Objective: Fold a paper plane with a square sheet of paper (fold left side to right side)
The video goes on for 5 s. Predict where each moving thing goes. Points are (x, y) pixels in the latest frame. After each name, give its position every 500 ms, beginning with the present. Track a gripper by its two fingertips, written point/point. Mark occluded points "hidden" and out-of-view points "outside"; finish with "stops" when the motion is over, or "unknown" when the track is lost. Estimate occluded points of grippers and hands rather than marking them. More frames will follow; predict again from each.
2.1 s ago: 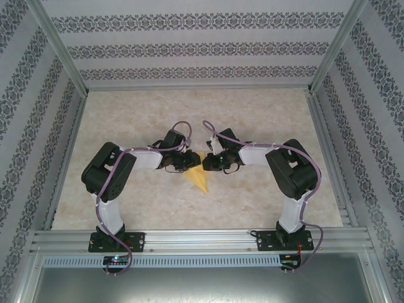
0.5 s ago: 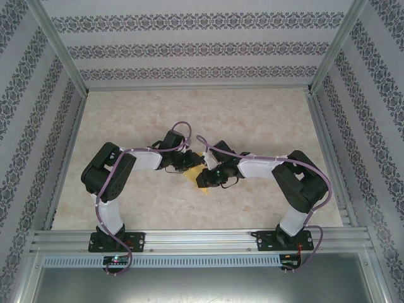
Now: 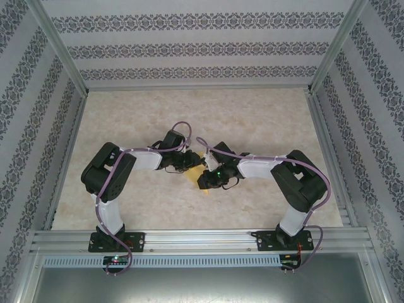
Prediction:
robot's left gripper: (197, 166)/(201, 164) (197, 166)/(201, 164) (197, 166)/(201, 164) (197, 166)/(201, 164) (197, 166)/(201, 164) (197, 166)/(201, 164) (197, 166)/(201, 164) (195, 166)/(197, 164) (200, 172)/(202, 171) stops

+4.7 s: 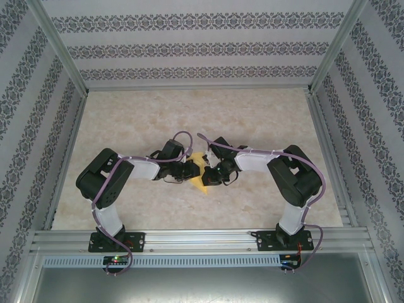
robot's left gripper: (199, 175)/(200, 174) (197, 171)/(199, 170) (191, 157)/(193, 156) (190, 155)/(192, 154) (179, 144)/(181, 143) (199, 168)/(200, 168) (200, 170)/(202, 170) (201, 163)/(202, 163) (197, 152)/(199, 151) (186, 138)/(189, 137) (178, 149)/(183, 147)
robot's right gripper: (205, 185)/(205, 185) (205, 186)/(205, 186) (205, 186)/(205, 186) (204, 185)/(205, 185) (204, 186)/(204, 186) (204, 186)/(204, 185) (204, 186)/(204, 186) (204, 185)/(204, 185) (204, 185)/(204, 184) (203, 184)/(204, 184) (213, 158)/(222, 159)

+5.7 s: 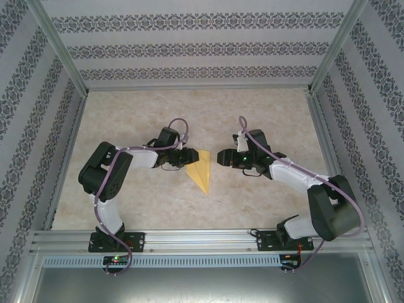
yellow paper sheet: (199, 168) (200, 168) (200, 148) (200, 128) (201, 129) (204, 131) (222, 128) (227, 140) (225, 148) (223, 154) (221, 159)
robot's left gripper: (194, 161)/(199, 159) (204, 152)/(206, 151) (203, 125)/(203, 125) (200, 106)/(200, 106) (200, 110)/(200, 110) (196, 114)/(200, 112) (161, 115)/(174, 114) (140, 129)/(155, 127) (141, 132)/(156, 129) (143, 132)/(158, 130) (162, 141)/(174, 138)
robot's right gripper: (217, 158)/(226, 160) (222, 160)/(232, 164) (220, 153)/(227, 160) (209, 146)/(212, 152) (207, 139)/(207, 141) (209, 140)/(209, 140) (223, 139)/(224, 139) (237, 149)/(237, 148) (226, 160)/(226, 158) (218, 180)/(223, 166) (208, 180)/(225, 164)

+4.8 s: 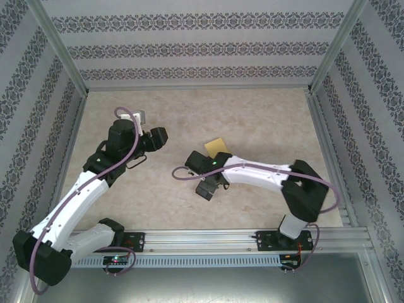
yellow paper sheet: (222, 158) (221, 159) (221, 159) (221, 160) (211, 160) (207, 159) (208, 161) (209, 163) (210, 165) stops
robot's left gripper: (150, 134)/(165, 132) (181, 151)/(192, 149) (206, 154)/(215, 150) (212, 152)/(215, 151) (205, 151)/(205, 151) (200, 151)/(200, 151) (202, 153)/(202, 153) (203, 155)/(203, 155) (203, 156)/(203, 156) (189, 146)/(197, 147) (211, 172)/(221, 179)
robot's right gripper: (207, 191)/(219, 172) (225, 155)/(245, 152) (239, 152)/(253, 158) (239, 150)/(253, 156) (237, 149)/(251, 155) (227, 147)/(238, 153) (216, 152)/(223, 155) (214, 155)/(217, 156) (216, 156)/(217, 156) (221, 157)/(221, 157) (223, 155)/(223, 155)

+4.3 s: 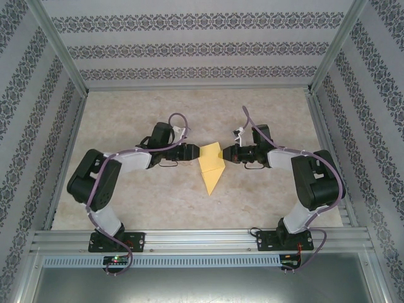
yellow paper sheet: (211, 165) (212, 165) (213, 165) (214, 165) (214, 165) (217, 164) (221, 163) (225, 161) (227, 159) stops
robot's left gripper: (196, 154)/(202, 153) (203, 164)/(212, 169) (216, 176)/(226, 183) (212, 177)/(221, 183) (213, 179)/(217, 182) (215, 181)/(216, 181) (216, 173)/(217, 173) (226, 175)/(227, 175) (228, 170)/(229, 170) (224, 170)/(224, 170) (224, 170)/(224, 170)
robot's right gripper: (219, 156)/(219, 156) (222, 156)/(222, 156) (223, 155)/(223, 155) (223, 155)/(223, 155) (223, 156)/(223, 156) (226, 148)/(232, 152) (237, 150)/(246, 155) (234, 156)/(243, 163) (231, 154)/(238, 160) (229, 157)/(235, 163) (226, 155)/(233, 160)

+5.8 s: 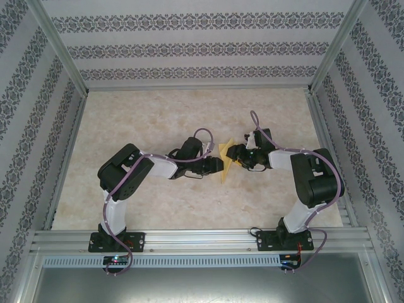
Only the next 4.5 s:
robot's left gripper: (220, 169)/(225, 168) (224, 163)/(225, 163) (224, 164)/(224, 164) (224, 164)/(224, 164) (222, 165)/(222, 165) (222, 162)/(222, 162) (223, 164)/(223, 164) (225, 166)/(225, 166) stops
robot's right gripper: (226, 155)/(233, 160) (226, 155)/(233, 160) (227, 145)/(236, 152) (224, 140)/(232, 148) (222, 142)/(232, 149) (221, 143)/(231, 150) (223, 139)/(233, 146) (230, 140)/(240, 149) (223, 141)/(233, 150) (223, 141)/(233, 150)

